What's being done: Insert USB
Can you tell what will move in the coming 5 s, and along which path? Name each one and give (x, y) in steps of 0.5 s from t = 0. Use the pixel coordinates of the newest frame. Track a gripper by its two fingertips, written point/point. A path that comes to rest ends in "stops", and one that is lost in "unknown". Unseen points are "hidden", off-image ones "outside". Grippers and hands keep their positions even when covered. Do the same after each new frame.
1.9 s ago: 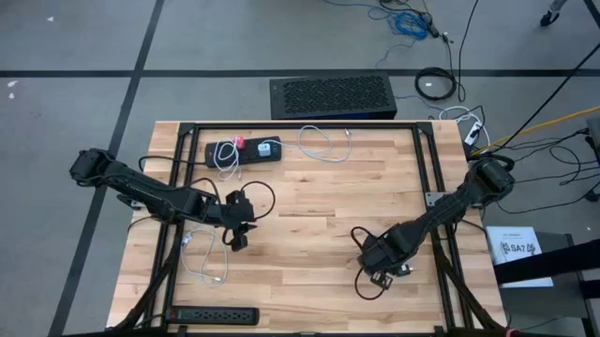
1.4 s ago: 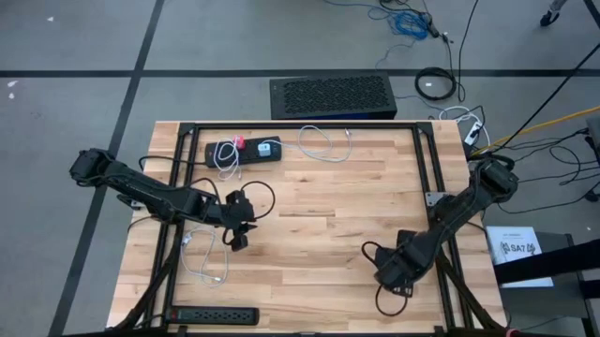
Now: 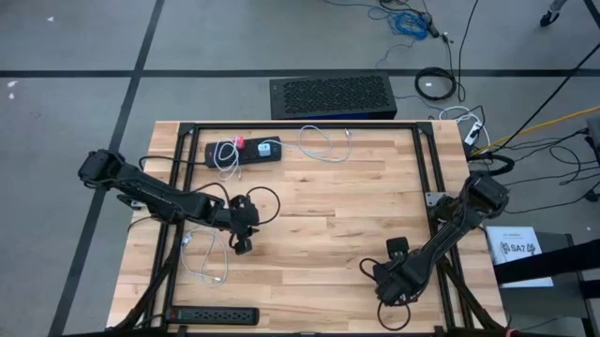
black power strip with red switch: (213, 315) (213, 315) (213, 315) (216, 312) (231, 295) (246, 279) (234, 272) (214, 268) (216, 272) (213, 266) (212, 259)
white USB cable: (203, 256) (203, 256) (203, 256) (203, 256) (202, 254) (201, 251) (202, 244) (203, 236) (205, 233) stops
small black USB charger: hidden hidden hidden (317, 243) (312, 246) (307, 248) (296, 239) (285, 226) (289, 229) (292, 234) (289, 235)
robot's left gripper: (258, 225)/(258, 231) (257, 230)/(257, 235) (221, 252)/(221, 252) (216, 301)/(216, 301) (220, 317)/(220, 317) (252, 283)/(252, 284) (280, 245)/(280, 245) (285, 224)/(285, 224) (255, 238)/(255, 238) (197, 286)/(197, 286) (208, 285)/(208, 285)
robot's right gripper: (400, 280)/(397, 260) (399, 278)/(398, 271) (348, 261)/(348, 254) (310, 246)/(310, 239) (304, 257)/(303, 249) (301, 258)/(301, 249) (304, 229)/(307, 223) (278, 225)/(283, 220) (284, 225)/(290, 220) (285, 233)/(291, 228) (284, 234)/(289, 229)

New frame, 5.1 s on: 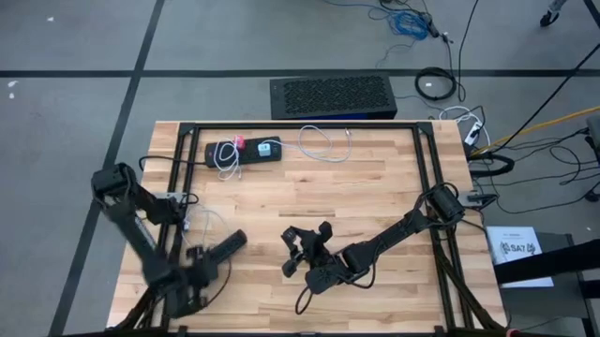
black power strip with red switch: (212, 258) (216, 267) (218, 282) (220, 282) (222, 281) (219, 262) (217, 256) (214, 251) (215, 259) (220, 276) (221, 279)
small black USB charger: (289, 235) (289, 235) (289, 235) (289, 235) (289, 236) (289, 237) (289, 237) (288, 236) (286, 235) (284, 234) (267, 251)
robot's left gripper: (212, 280)/(212, 280) (197, 263)/(197, 263) (194, 278)/(194, 279) (191, 292)/(191, 292) (208, 293)/(208, 293) (231, 270)/(231, 271) (199, 268)/(199, 268) (212, 260)/(212, 260) (194, 256)/(194, 256) (206, 263)/(206, 263) (224, 257)/(224, 257)
robot's right gripper: (283, 233)/(289, 228) (283, 233)/(288, 228) (283, 233)/(288, 228) (283, 233)/(288, 228) (283, 235)/(288, 229) (282, 235)/(288, 230) (282, 235)/(288, 229) (282, 235)/(288, 229) (279, 233)/(284, 227) (279, 233)/(284, 227) (262, 251)/(266, 244)

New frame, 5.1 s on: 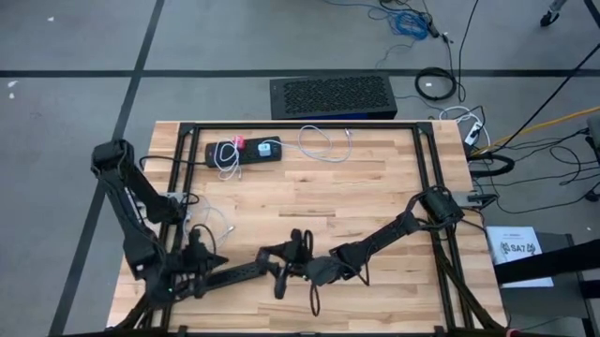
small black USB charger: (262, 256) (254, 270) (255, 274) (256, 279) (261, 275) (268, 272) hidden hidden hidden hidden hidden
robot's left gripper: (228, 259)/(228, 259) (242, 272)/(241, 280) (253, 272)/(249, 285) (264, 278)/(260, 292) (266, 272)/(265, 282) (262, 268)/(262, 268) (252, 264)/(252, 264) stops
robot's right gripper: (258, 256)/(261, 249) (247, 274)/(248, 265) (247, 281)/(248, 271) (248, 284)/(248, 275) (247, 279)/(248, 269) (255, 279)/(256, 270) (296, 273)/(297, 265) (298, 268)/(300, 253) (322, 264)/(317, 249) (319, 262)/(310, 250) (305, 265)/(304, 263)

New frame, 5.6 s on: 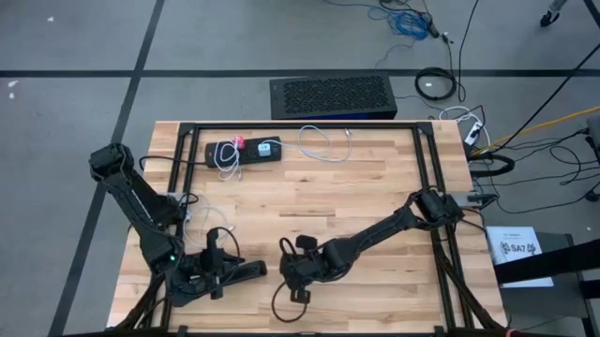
robot's left gripper: (245, 260)/(245, 261) (244, 261)/(244, 262) (244, 261)/(244, 262) (243, 265)/(243, 265) (242, 267)/(242, 268) (255, 265)/(255, 269) (283, 272)/(281, 286) (289, 270)/(287, 283) (288, 269)/(285, 281) (279, 264)/(270, 274) (281, 268)/(271, 275)
robot's right gripper: (290, 274)/(290, 273) (292, 264)/(292, 263) (300, 269)/(300, 269) (306, 265)/(307, 259) (304, 272)/(302, 260) (310, 284)/(310, 272) (332, 299)/(334, 286) stops

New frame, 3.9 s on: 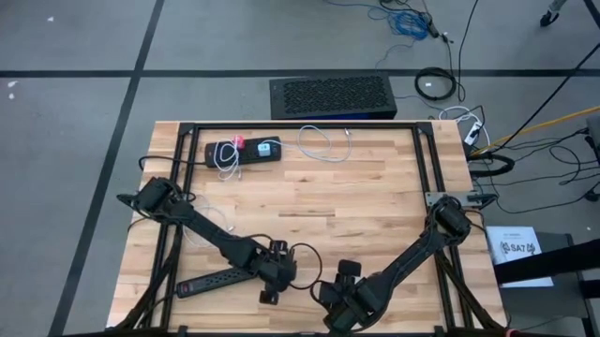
small black USB charger: hidden hidden hidden hidden hidden (282, 281) (282, 281) (282, 276) (282, 271) (279, 242) (271, 178)
robot's left gripper: (288, 269)/(286, 281) (278, 264)/(271, 274) (282, 267)/(272, 275) (282, 269)/(272, 275) (287, 278)/(284, 280) (275, 276)/(275, 276) (266, 269)/(262, 276) (266, 272)/(262, 279) (267, 272)/(264, 280) (272, 258)/(270, 266) (273, 252)/(270, 264)
robot's right gripper: (333, 300)/(336, 286) (334, 301)/(336, 288) (334, 302)/(336, 289) (334, 303)/(336, 289) (333, 304)/(335, 290) (316, 305)/(320, 291) (285, 297)/(291, 284) (278, 286)/(288, 271) (280, 278)/(284, 271) (287, 278)/(290, 269) (288, 263)/(288, 260)

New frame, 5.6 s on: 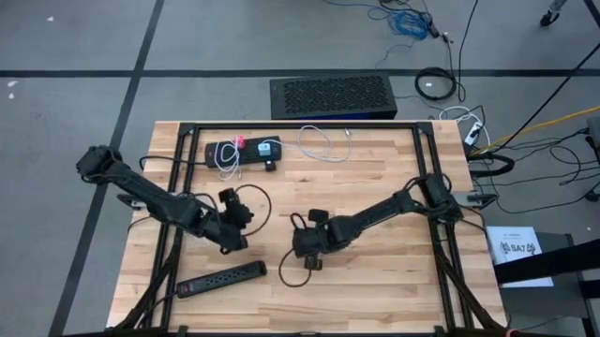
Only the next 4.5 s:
small black USB charger: (270, 167) (270, 167) (271, 167) (274, 168) hidden hidden hidden (289, 203) stops
robot's left gripper: (254, 214)/(254, 215) (269, 174)/(269, 174) (273, 176)/(273, 176) (275, 180)/(275, 180) (271, 153)/(271, 153) (268, 166)/(268, 167) (278, 197)/(278, 198) (283, 197)/(283, 198) (293, 196)/(291, 207) (293, 196)/(289, 208)
robot's right gripper: (305, 238)/(306, 237) (309, 227)/(309, 227) (308, 227)/(308, 227) (311, 221)/(311, 221) (308, 198)/(308, 198) (307, 193)/(307, 193) (312, 201)/(312, 201) (315, 203)/(315, 203) (331, 204)/(331, 204) (336, 203)/(336, 203)

